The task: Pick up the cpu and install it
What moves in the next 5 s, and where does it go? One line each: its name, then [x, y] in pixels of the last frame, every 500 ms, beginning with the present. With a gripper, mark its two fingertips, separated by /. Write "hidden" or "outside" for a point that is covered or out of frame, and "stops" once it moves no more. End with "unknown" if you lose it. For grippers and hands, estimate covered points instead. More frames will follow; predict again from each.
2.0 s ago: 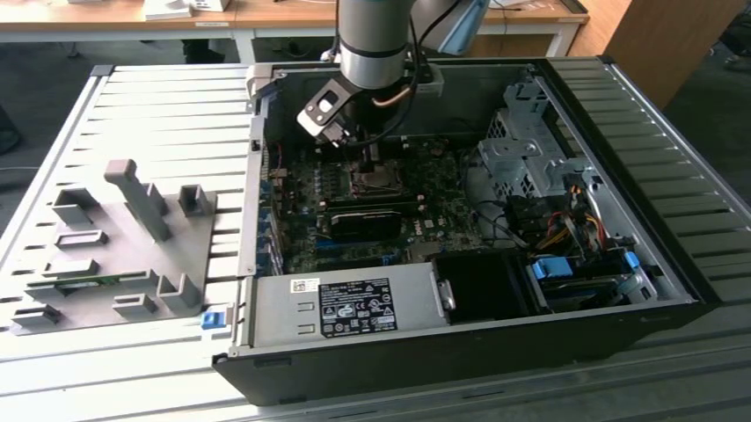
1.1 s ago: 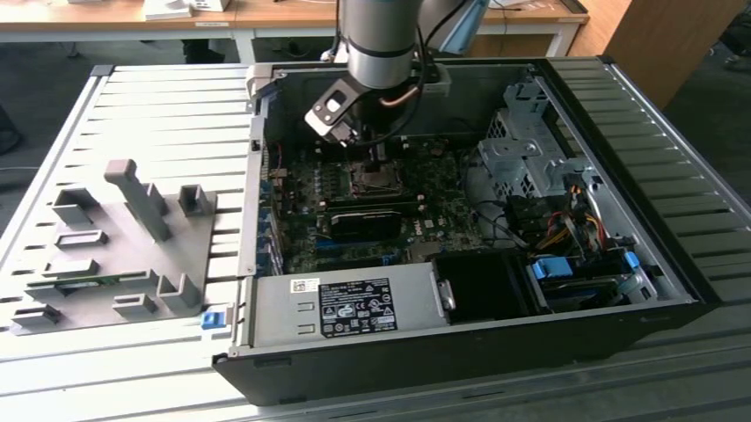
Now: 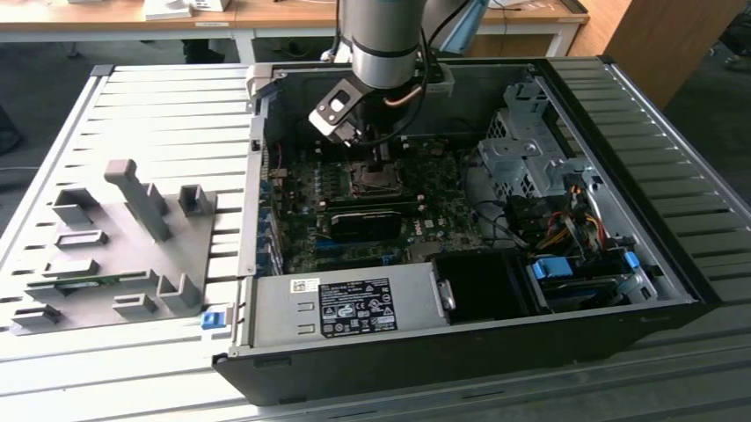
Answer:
gripper: [377, 176]/[377, 175] [377, 175]/[377, 175] [377, 173]/[377, 173] [377, 171]/[377, 171] [377, 167]/[377, 166] [377, 157]/[377, 157] stops

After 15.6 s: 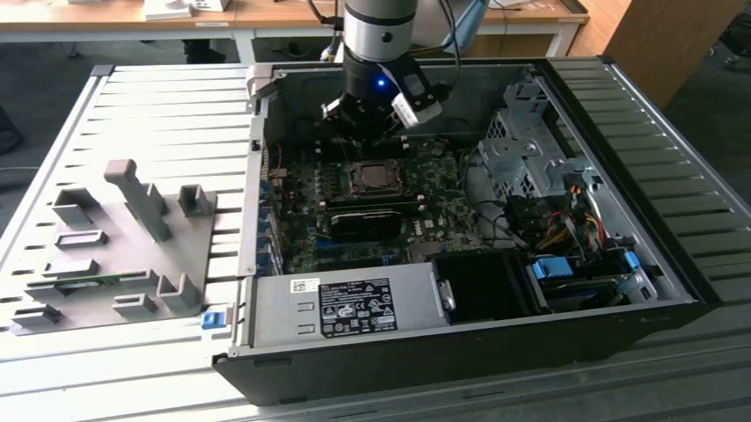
gripper: [365, 162]/[365, 162] [357, 162]/[357, 162] [352, 163]/[352, 163] [349, 163]/[349, 163] [339, 163]/[339, 163] [338, 160]/[337, 160] [337, 155]/[337, 155] [335, 153]/[335, 153] [334, 152]/[334, 152] stops

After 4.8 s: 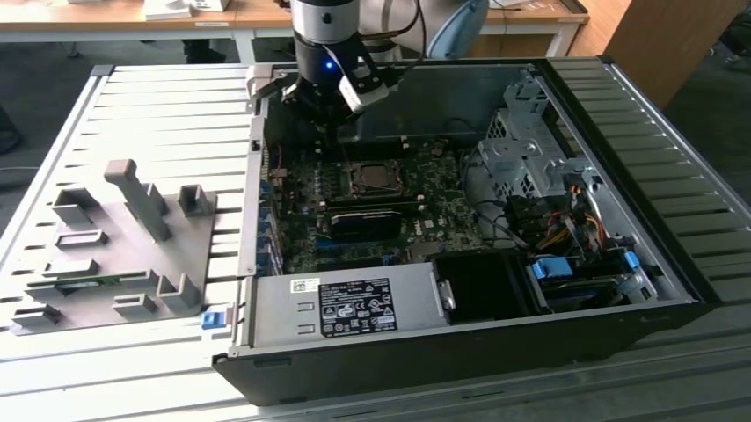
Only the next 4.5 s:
thin metal CPU socket lever: [345, 152] [347, 151] [349, 150] [351, 149] [364, 151] stops
gripper: [333, 148]/[332, 148] [333, 147]/[332, 147] [337, 146]/[337, 146] [347, 145]/[346, 145] [355, 144]/[354, 145] [356, 144]/[356, 144] [356, 144]/[356, 144] [357, 145]/[357, 145] [359, 147]/[359, 147] [364, 149]/[363, 149]

